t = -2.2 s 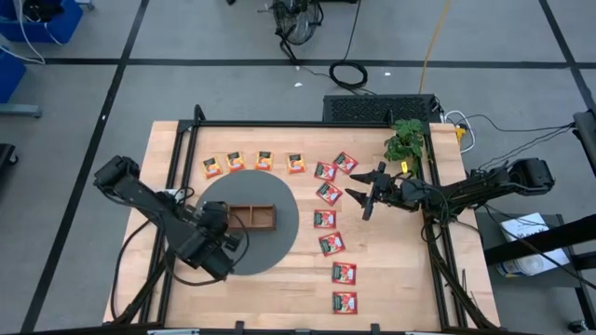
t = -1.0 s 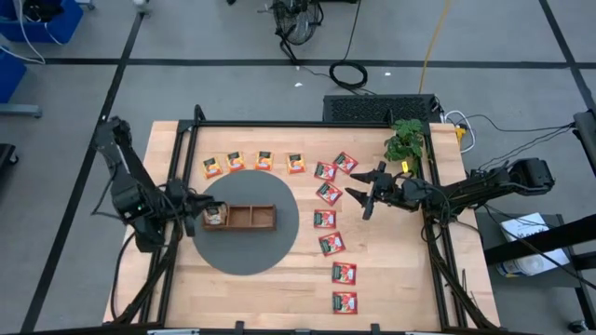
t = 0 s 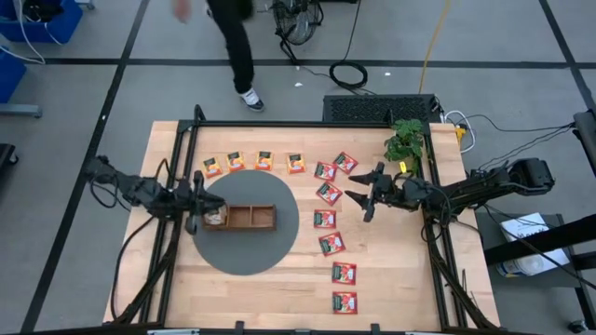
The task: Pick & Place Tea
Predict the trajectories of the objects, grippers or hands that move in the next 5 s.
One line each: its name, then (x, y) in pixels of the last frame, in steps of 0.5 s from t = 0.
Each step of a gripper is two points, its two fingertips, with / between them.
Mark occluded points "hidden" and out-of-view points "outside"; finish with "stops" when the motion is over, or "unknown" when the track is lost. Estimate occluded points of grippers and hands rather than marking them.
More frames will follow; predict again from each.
red tea packet: (346, 163) (346, 163) (346, 163) (346, 163) (344, 162) (340, 163) (325, 171) (311, 179) (297, 191) (291, 194) (291, 194)
robot's left gripper: (226, 201)/(226, 204) (227, 192)/(227, 195) (227, 192)/(227, 195) (227, 192)/(227, 194) (227, 192)/(227, 194) (227, 192)/(227, 194) (227, 192)/(227, 194) (226, 191)/(227, 194) (222, 185)/(222, 187) (220, 181)/(220, 184) (237, 182)/(238, 185)
robot's right gripper: (343, 189)/(347, 177) (338, 183)/(343, 172) (345, 166)/(352, 155) (343, 168)/(352, 156) (345, 176)/(353, 165) (352, 174)/(353, 173) (347, 161)/(348, 160) (313, 184)/(313, 182) (294, 195)/(295, 193) (291, 195)/(291, 193) (289, 196)/(290, 194)

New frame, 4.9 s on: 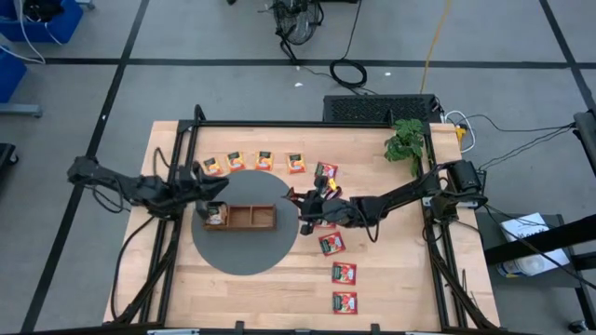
red tea packet: (291, 194) (291, 194) (291, 194) (290, 194) (278, 197) (241, 211) (242, 214) (244, 214) (245, 211) stops
robot's left gripper: (230, 179)/(231, 182) (269, 187)/(271, 197) (288, 188)/(292, 201) (291, 188)/(294, 196) (281, 189)/(281, 189) (247, 203)/(247, 203) (243, 211)/(243, 211) (244, 210)/(244, 210) (243, 202)/(244, 204) (247, 195)/(250, 204) (258, 190)/(259, 203)
robot's right gripper: (289, 196)/(290, 194) (290, 196)/(290, 194) (290, 197)/(291, 195) (290, 197)/(291, 195) (290, 205)/(292, 197) (295, 205)/(296, 198) (297, 204)/(298, 196) (297, 204)/(298, 196) (297, 204)/(298, 196) (298, 204)/(300, 197) (318, 183)/(321, 172)

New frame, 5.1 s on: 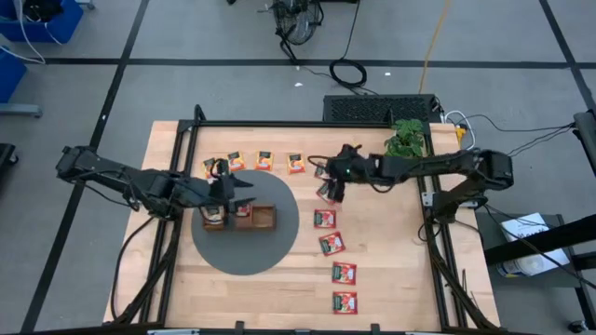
red tea packet: (325, 171) (325, 171) (324, 171) (326, 174) (331, 175) (332, 176) (332, 176) (332, 177) (333, 178) stops
robot's right gripper: (321, 178)/(325, 166) (325, 176)/(329, 161) (325, 182)/(328, 169) (330, 181)/(332, 177) (335, 174)/(336, 172) (333, 186)/(341, 170) (327, 184)/(339, 171) (338, 189)/(347, 179) (323, 183)/(335, 176) (321, 189)/(332, 181) (332, 197)/(343, 189)

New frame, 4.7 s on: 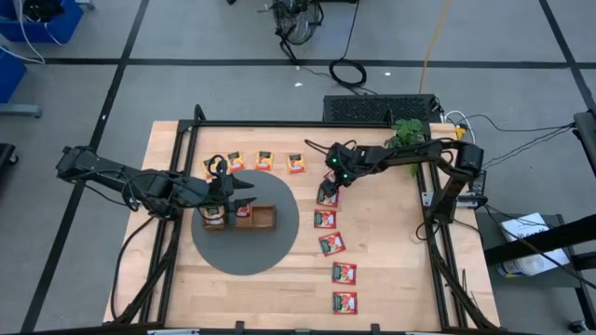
red tea packet: (334, 179) (345, 178) (358, 177) (360, 178) (367, 180) (372, 179) hidden (376, 172) (372, 173) (353, 188) (370, 219)
robot's right gripper: (324, 193)/(335, 185) (341, 197)/(351, 189) (359, 181)/(370, 171) (342, 182)/(353, 175) (355, 190)/(367, 183) (357, 185)/(372, 182) (370, 198)/(385, 197) (372, 170)/(387, 170) (361, 171)/(375, 171) (340, 190)/(352, 189) (363, 215)/(375, 214)

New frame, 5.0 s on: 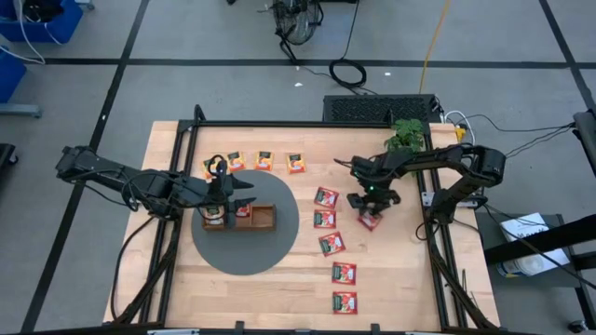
red tea packet: (370, 219) (371, 213) hidden hidden hidden hidden hidden (368, 204) stops
robot's right gripper: (363, 215)/(375, 214) (361, 214)/(373, 209) (348, 219)/(360, 215) (350, 216)/(362, 214) (362, 220)/(378, 222) (366, 226)/(383, 228) (358, 223)/(375, 226) (362, 205)/(378, 210) (366, 202)/(382, 198) (372, 201)/(388, 196) (367, 204)/(381, 196)

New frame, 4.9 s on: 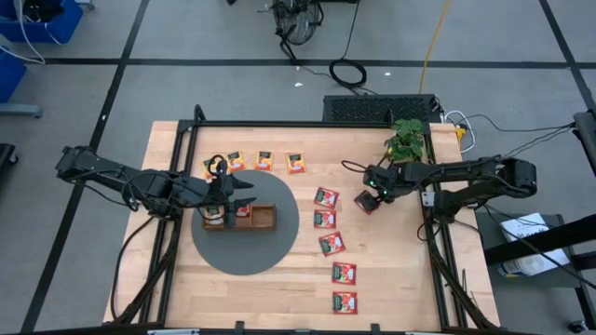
red tea packet: (367, 203) (366, 201) (364, 200) (363, 200) (362, 200) (361, 200) (342, 189) (322, 184) (314, 183) stops
robot's left gripper: (256, 186)/(258, 198) (256, 186)/(258, 198) (256, 186)/(258, 198) (256, 186)/(258, 198) (256, 186)/(258, 198) (256, 186)/(258, 198) (256, 186)/(258, 198) (259, 183)/(261, 195) (270, 172)/(274, 183) (307, 177)/(313, 191) (311, 180)/(318, 192)
robot's right gripper: (367, 205)/(380, 198) (365, 207)/(378, 198) (361, 212)/(373, 203) (364, 218)/(377, 208) (374, 218)/(382, 211) (375, 215)/(376, 214) (348, 194)/(349, 193) (320, 188)/(320, 187) (315, 185)/(315, 184) stops

